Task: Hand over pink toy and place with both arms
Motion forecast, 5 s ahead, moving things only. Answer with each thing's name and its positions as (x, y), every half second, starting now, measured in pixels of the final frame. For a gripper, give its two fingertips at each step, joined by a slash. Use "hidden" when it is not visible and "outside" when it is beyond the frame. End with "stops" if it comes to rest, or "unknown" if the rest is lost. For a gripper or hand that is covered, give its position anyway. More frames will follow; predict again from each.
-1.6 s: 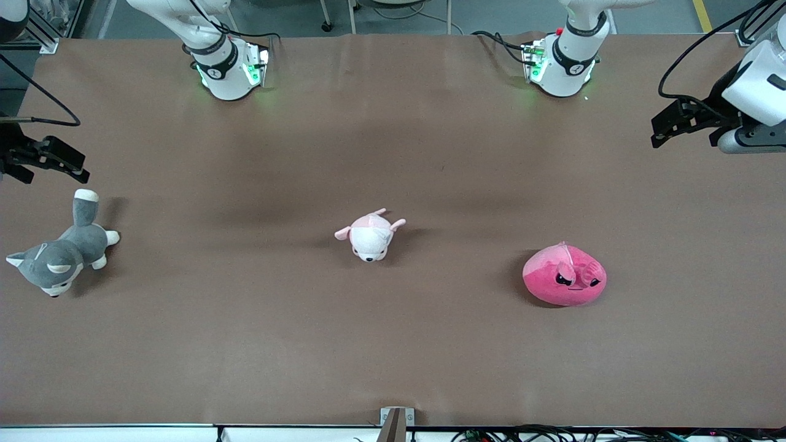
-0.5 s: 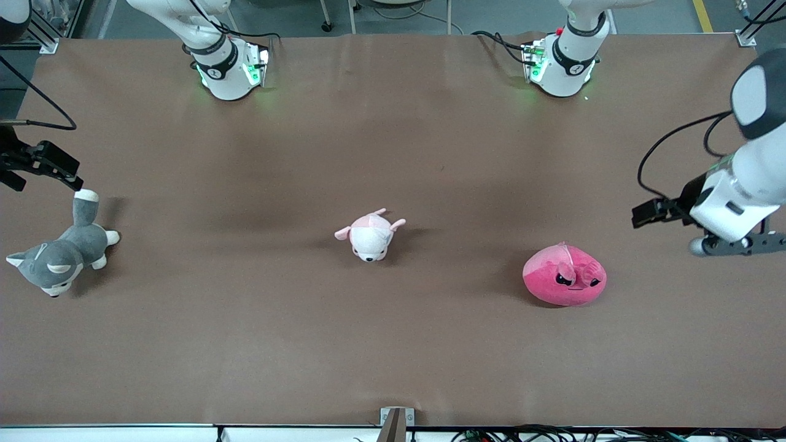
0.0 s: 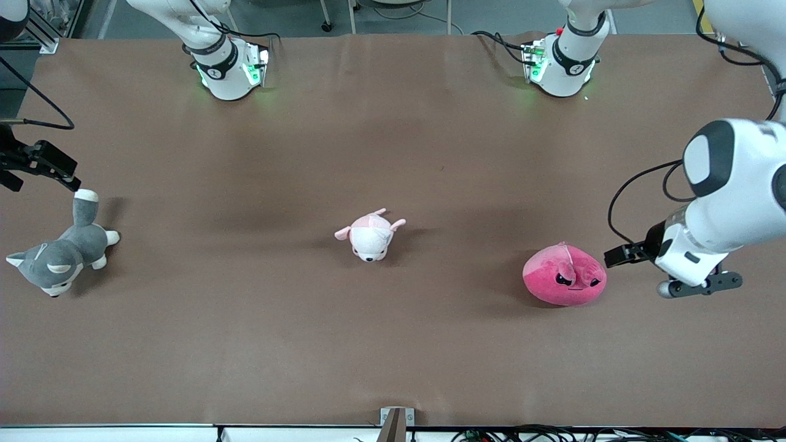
round bright pink plush toy: (564, 275) (564, 275) (564, 275) (566, 279) (546, 268) (488, 227) (436, 197) (385, 170) (368, 163) stops
robot's left gripper: (608, 264)/(647, 257) (589, 275)/(619, 270) (586, 274)/(603, 271) (589, 273)/(592, 273) (571, 254)/(574, 254) (508, 212)/(511, 212) (450, 170)/(454, 170) (392, 137)/(396, 137) (362, 132)/(366, 131) stops
robot's right gripper: (21, 187)/(75, 187) (21, 187)/(75, 187) (16, 188)/(71, 188) (16, 188)/(72, 188) (41, 200)/(95, 197) (77, 216)/(127, 211) (154, 205)/(189, 194) (242, 175)/(266, 162) (295, 153)/(320, 140) (310, 149)/(336, 136) (323, 145)/(338, 137)

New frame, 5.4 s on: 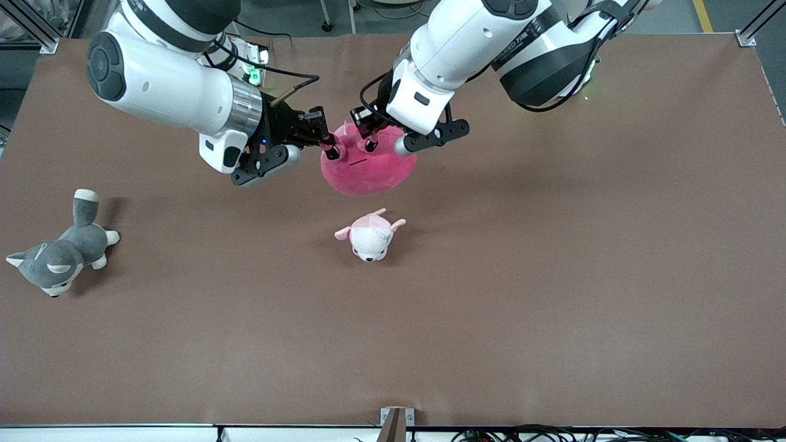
round bright pink plush toy: (367, 160) (323, 174) (298, 205) (219, 243) (208, 248) (219, 245) (230, 242) (227, 243) stops
robot's left gripper: (362, 134)/(366, 133) (367, 144)/(395, 135) (455, 197)/(493, 178) (568, 213)/(613, 201) (620, 198)/(672, 189) (669, 173)/(722, 168) (651, 155)/(704, 153) (652, 153)/(704, 152) (653, 151)/(705, 152) stops
robot's right gripper: (330, 142)/(333, 140) (328, 142)/(331, 140) (256, 185)/(259, 183) (196, 228)/(198, 227) (188, 230)/(190, 229) (196, 233)/(198, 232) (201, 232)/(202, 231) (203, 233)/(204, 232) (182, 243)/(190, 241) (113, 244)/(136, 241) (58, 219)/(99, 219)

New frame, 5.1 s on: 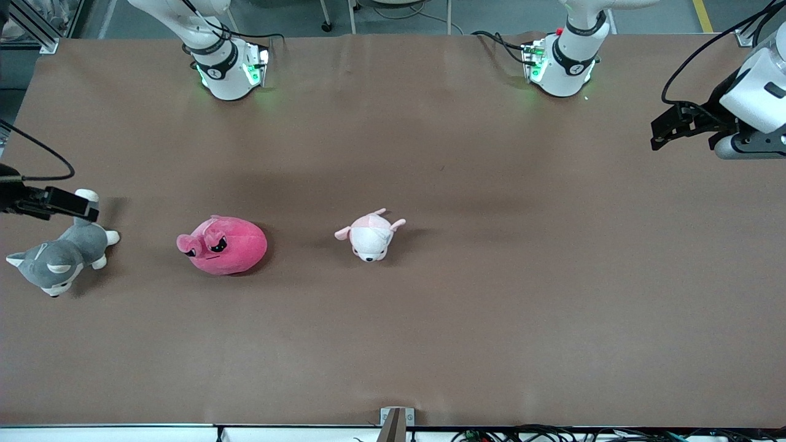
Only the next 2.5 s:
robot's right gripper: (52, 215)/(95, 217) (16, 208)/(65, 210) (5, 203)/(56, 205) (3, 191)/(55, 194) (16, 162)/(66, 163) (16, 165)/(69, 167)

